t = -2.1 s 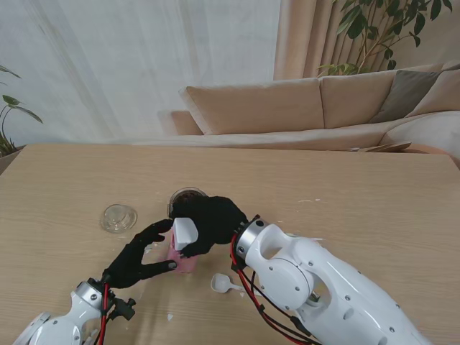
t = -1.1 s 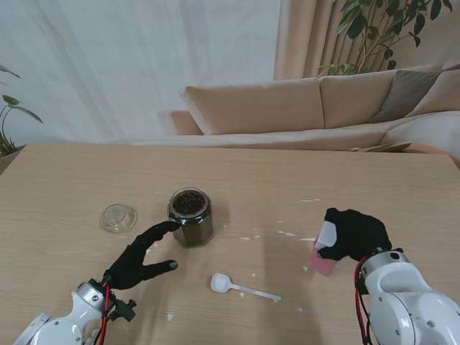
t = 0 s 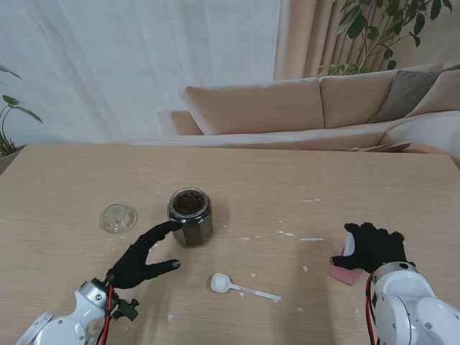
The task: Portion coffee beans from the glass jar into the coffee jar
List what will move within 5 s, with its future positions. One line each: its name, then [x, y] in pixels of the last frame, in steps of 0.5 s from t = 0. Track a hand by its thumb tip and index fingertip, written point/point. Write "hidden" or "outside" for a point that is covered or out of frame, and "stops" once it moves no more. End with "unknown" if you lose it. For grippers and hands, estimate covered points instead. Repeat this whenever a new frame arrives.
clear glass lid: [119, 218] [119, 218] [119, 218] [119, 218] [118, 218] [117, 218] [116, 217] [115, 216] [114, 213] [122, 202] [145, 190]
left hand: [179, 264]/[181, 225] [179, 264]/[182, 225] [176, 255]/[177, 218] [163, 232]/[162, 197] [147, 214]/[145, 185] [129, 221]/[128, 196] [124, 221]/[126, 201] [125, 219]/[127, 201] [127, 218]/[128, 199] [134, 208]/[135, 189] [153, 197]/[156, 176]
right hand: [331, 260]/[346, 226] [307, 242]/[317, 207] [256, 234]/[261, 200] [226, 245]/[230, 212] [223, 249]/[227, 215] [229, 248]/[234, 214] [230, 248]/[234, 215] [230, 248]/[234, 215] [229, 248]/[233, 216] [227, 248]/[231, 216] [224, 249]/[228, 217]

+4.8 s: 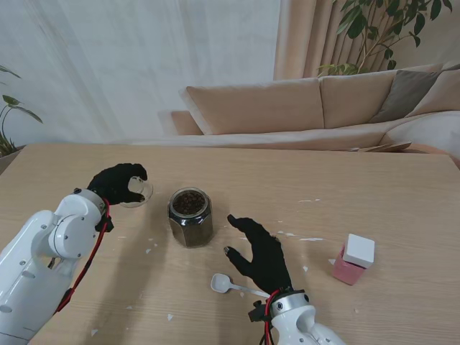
clear glass lid: [134, 192] [163, 185] [185, 201] stops
left hand: [143, 198]/[145, 178] [170, 193]/[174, 171] [193, 211]/[201, 190] [195, 206]/[203, 186] [195, 206]/[202, 186] [195, 206]/[202, 187] [197, 209]/[207, 180] [186, 209]/[189, 173] [172, 253]/[174, 214] [176, 269]/[176, 233] [178, 268]/[179, 235]
right hand: [225, 249]/[229, 216] [223, 250]/[226, 218] [224, 251]/[227, 218] [224, 251]/[227, 218] [224, 252]/[226, 219] [223, 252]/[226, 219] [223, 252]/[226, 219] [221, 252]/[225, 219] [217, 253]/[221, 219] [213, 260]/[216, 225] [209, 264]/[213, 228]

